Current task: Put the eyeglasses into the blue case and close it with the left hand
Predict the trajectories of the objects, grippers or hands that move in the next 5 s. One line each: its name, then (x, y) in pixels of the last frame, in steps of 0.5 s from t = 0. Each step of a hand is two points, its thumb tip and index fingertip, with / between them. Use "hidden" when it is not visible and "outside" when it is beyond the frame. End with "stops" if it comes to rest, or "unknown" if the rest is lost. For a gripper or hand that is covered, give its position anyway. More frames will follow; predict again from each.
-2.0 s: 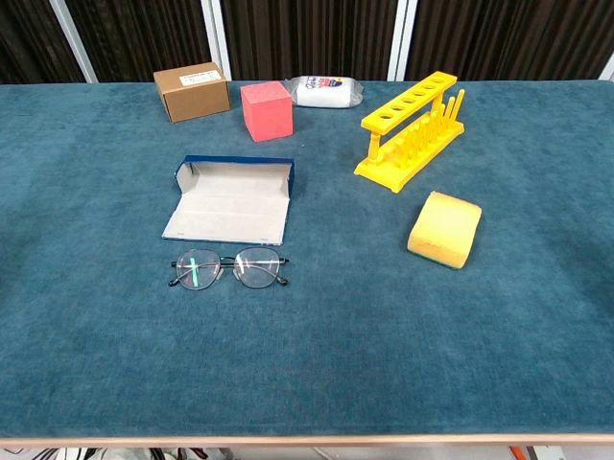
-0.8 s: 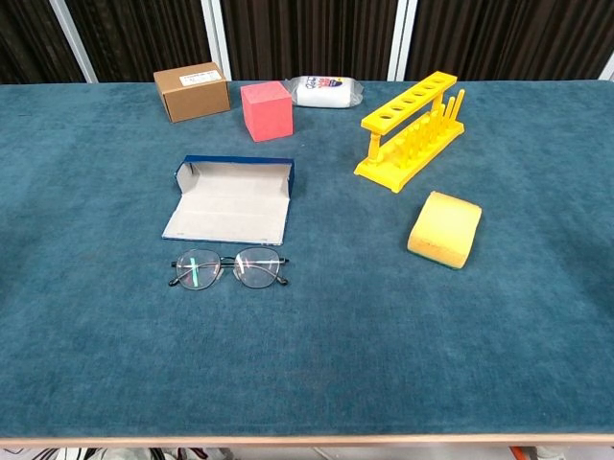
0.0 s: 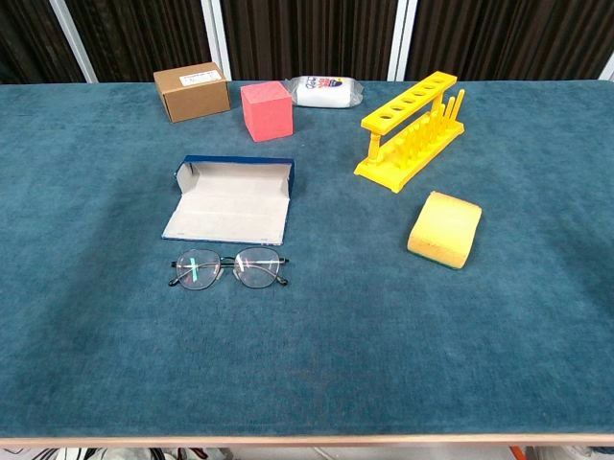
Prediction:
left robot hand: outside (87, 164)/(119, 131) (166, 226)/(187, 208) (198, 239)/(213, 221) (216, 257)/(226, 238) (224, 264)/(231, 248) (225, 268)/(232, 255) (226, 263)/(231, 253) (229, 262)/(232, 254) (227, 261)/(229, 255) (222, 257)/(225, 251)

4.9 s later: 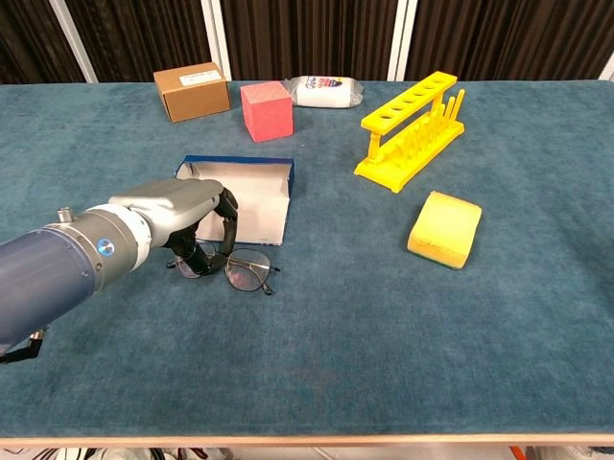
wire-frame eyeglasses: (223, 265) (222, 253) (221, 199) (224, 180) (233, 181) (234, 182) (237, 181) (239, 186) stops
left robot hand: (223, 259)/(225, 253) (219, 248)/(223, 242) (214, 197)/(219, 191) (217, 181)/(222, 175) (226, 183)/(231, 176) (227, 185)/(233, 177) (231, 185)/(235, 176) (237, 190)/(244, 173) (234, 171)/(247, 143) (214, 192)/(234, 150) (201, 220)/(226, 172)

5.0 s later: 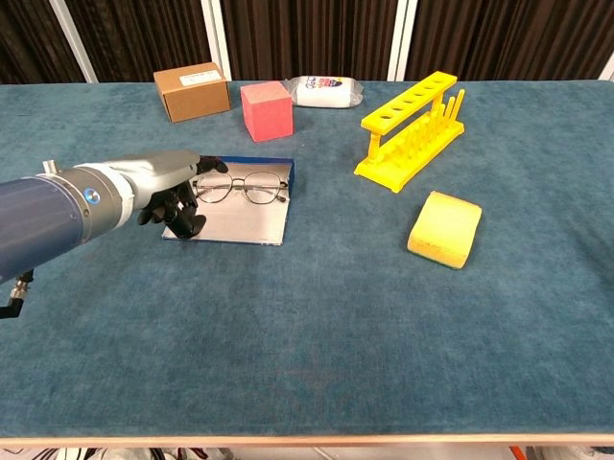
left robot hand: (201, 220)/(226, 172) (208, 228)/(231, 180) (214, 231)/(235, 184) (218, 230)/(238, 184) (222, 226)/(240, 180) (222, 221)/(240, 175) (224, 214)/(241, 171) (235, 219)/(252, 180) (199, 242)/(230, 169) (198, 249)/(230, 178) (210, 249)/(239, 195)

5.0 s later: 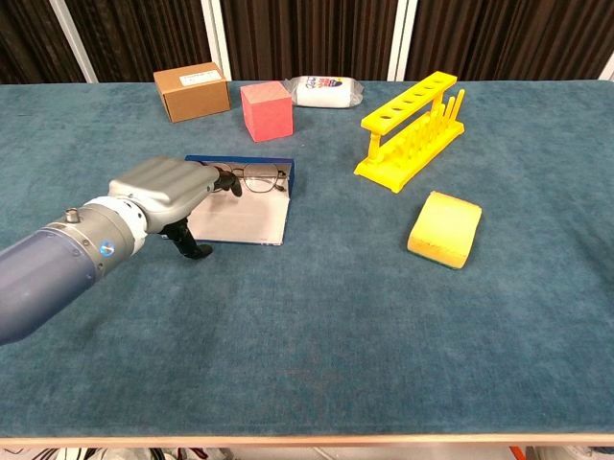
blue glasses case: (232, 199) (233, 197) (235, 190) (237, 182) (239, 176) (240, 175) (240, 175) (240, 175) (240, 176) (239, 177) (232, 182)
left robot hand: (210, 249)/(239, 195) (216, 244)/(242, 195) (217, 233)/(242, 195) (219, 220)/(239, 195) (227, 201)/(245, 183) (231, 198)/(245, 184) (231, 199)/(240, 188) (227, 198)/(234, 188) (226, 195)/(233, 186) (222, 193)/(228, 184) (201, 190)/(207, 182)

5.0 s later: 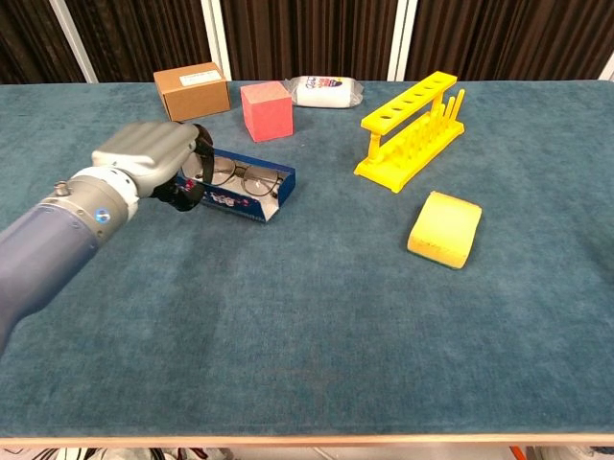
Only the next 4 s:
wire-frame eyeglasses: (239, 176) (219, 191) (216, 192) hidden hidden hidden hidden hidden hidden
blue glasses case: (232, 182) (211, 196) (210, 195) (212, 193) (216, 189) stops
left robot hand: (201, 190)/(207, 182) (175, 200)/(182, 193) (182, 188)/(190, 179) (196, 174)/(204, 165) (204, 163)/(211, 155) (204, 157)/(212, 146) (205, 158)/(218, 135) (201, 155)/(216, 108) (163, 140)/(182, 71)

